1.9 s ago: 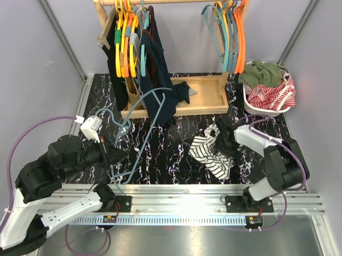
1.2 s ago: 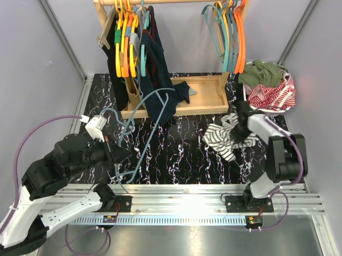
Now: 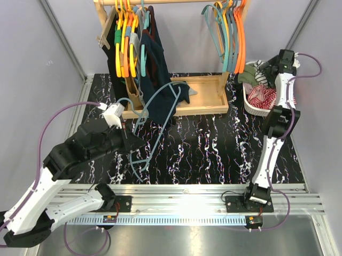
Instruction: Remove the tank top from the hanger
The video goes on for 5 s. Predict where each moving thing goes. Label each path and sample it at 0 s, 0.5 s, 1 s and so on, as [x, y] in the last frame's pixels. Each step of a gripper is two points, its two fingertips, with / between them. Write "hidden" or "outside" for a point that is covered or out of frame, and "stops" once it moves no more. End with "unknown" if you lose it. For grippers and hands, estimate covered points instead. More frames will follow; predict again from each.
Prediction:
grey-blue hanger: [152, 125] [148, 131] [149, 157] [154, 171] [156, 174] [159, 175] [164, 171] [185, 143] [206, 52] [211, 35] [211, 36]
robot's left gripper: [143, 142]/[143, 142] [140, 147]/[140, 147] [134, 177]/[134, 177] [140, 186]/[140, 186] [141, 187]/[141, 188] [141, 189]/[141, 189] [140, 178]/[146, 188] [111, 159]/[127, 162] stops
robot's right gripper: [261, 72]/[269, 84] [304, 41]/[314, 61] [230, 86]/[236, 86] [204, 147]/[205, 142] [201, 145]/[209, 138] [196, 153]/[198, 149] [197, 161]/[197, 161] [211, 139]/[212, 138] [228, 64]/[231, 64] [216, 45]/[219, 46] [214, 46]/[217, 46]

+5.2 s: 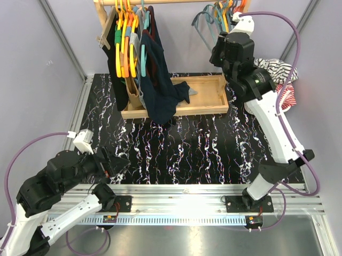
navy tank top with maroon trim: [160, 77] [160, 77] [161, 77] [162, 77] [163, 77] [166, 75] [174, 76] [182, 79] [206, 89] [224, 126] [227, 157]
turquoise hanger: [144, 38] [144, 38] [145, 38] [150, 37] [156, 36] [163, 33] [178, 34] [193, 39] [219, 50] [231, 89] [227, 118]
robot's left gripper: [112, 161]/[127, 161] [113, 158]/[128, 158] [115, 156]/[131, 156] [114, 158]/[128, 158] [112, 159]/[126, 159] [111, 159]/[125, 159] [111, 158]/[125, 158] [117, 152]/[132, 153] [125, 138]/[141, 140] [131, 117]/[149, 124] [160, 134]/[169, 149]
robot's right gripper: [214, 50]/[221, 51] [194, 96]/[212, 93] [144, 85]/[161, 80] [140, 63]/[160, 62] [156, 59]/[167, 58] [167, 56]/[169, 55] [184, 47]/[187, 46] [197, 45]/[200, 45] [237, 74]/[240, 73] [268, 116]/[270, 114] [271, 145]/[271, 144]

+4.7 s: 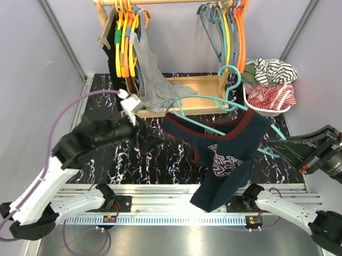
navy tank top with maroon trim: [223, 152] [231, 162] [226, 172] [213, 180] [204, 184] [203, 185] [196, 163] [197, 158] [199, 151] [206, 153] [184, 137]
turquoise hanger: [227, 116] [227, 120] [219, 138] [195, 165] [183, 169] [179, 166] [164, 129] [162, 122] [153, 130] [126, 129] [100, 115]
robot's left gripper: [150, 125]/[163, 139] [171, 143]/[171, 143] [139, 131]/[151, 147] [153, 170]/[150, 188] [149, 189]/[146, 195] [146, 191]/[146, 191] [146, 156]/[146, 156] [149, 152]/[149, 152] [142, 162]/[142, 162] [119, 161]/[119, 161] [106, 150]/[106, 150]
robot's right gripper: [267, 139]/[269, 137] [275, 144]/[275, 143] [263, 150]/[264, 149] [230, 171]/[231, 169] [223, 167]/[223, 165] [215, 159]/[218, 146] [215, 144]/[231, 139] [180, 143]/[194, 136] [217, 117]/[217, 117] [207, 116]/[207, 116] [179, 95]/[179, 95]

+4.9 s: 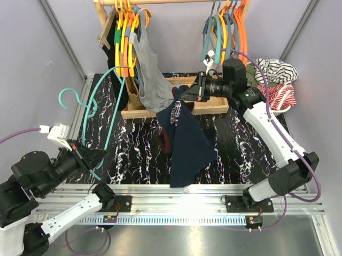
navy tank top with maroon trim: [186, 137] [174, 142] [180, 145] [178, 149] [176, 149] [191, 129] [250, 79] [265, 72] [265, 75] [267, 74] [268, 74]
turquoise hanger: [100, 115] [100, 115] [101, 114] [102, 116] [101, 117] [113, 120] [131, 112] [134, 103] [135, 104] [141, 129] [151, 158]
robot's left gripper: [106, 150]/[106, 150] [106, 150]/[106, 150] [108, 148]/[108, 148] [109, 150]/[109, 150] [108, 151]/[108, 151] [118, 153]/[119, 153] [130, 150]/[130, 150] [135, 141]/[135, 141] [139, 139]/[139, 139] [132, 162]/[132, 162] [131, 202]/[131, 202]
robot's right gripper: [180, 97]/[180, 97] [189, 117]/[189, 117] [216, 126]/[216, 126] [174, 146]/[191, 140] [180, 147]/[196, 144] [203, 139]/[204, 139] [266, 86]/[268, 88] [266, 87]/[267, 89] [263, 78]/[273, 91] [270, 59]/[280, 75] [231, 122]/[234, 113]

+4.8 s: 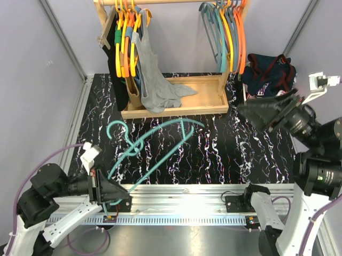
turquoise hanger: [148, 156] [156, 164] [163, 171] [171, 164] [188, 126] [196, 78] [202, 35] [208, 36] stops
robot's left gripper: [130, 193]/[130, 193] [130, 208]/[130, 208] [138, 202]/[138, 202] [139, 189]/[140, 199] [108, 169]/[124, 172] [110, 166]/[127, 168] [111, 164]/[128, 167] [111, 166]/[128, 168] [112, 165]/[128, 167] [111, 165]/[127, 167] [110, 163]/[125, 165]
robot's right gripper: [240, 104]/[248, 98] [214, 132]/[217, 128] [202, 158]/[202, 155] [199, 161]/[200, 161] [214, 135]/[215, 134] [208, 62]/[210, 62] [201, 47]/[203, 47] [201, 50]/[203, 50] [209, 52]/[211, 53] [206, 70]/[227, 74] [162, 127]/[180, 121]

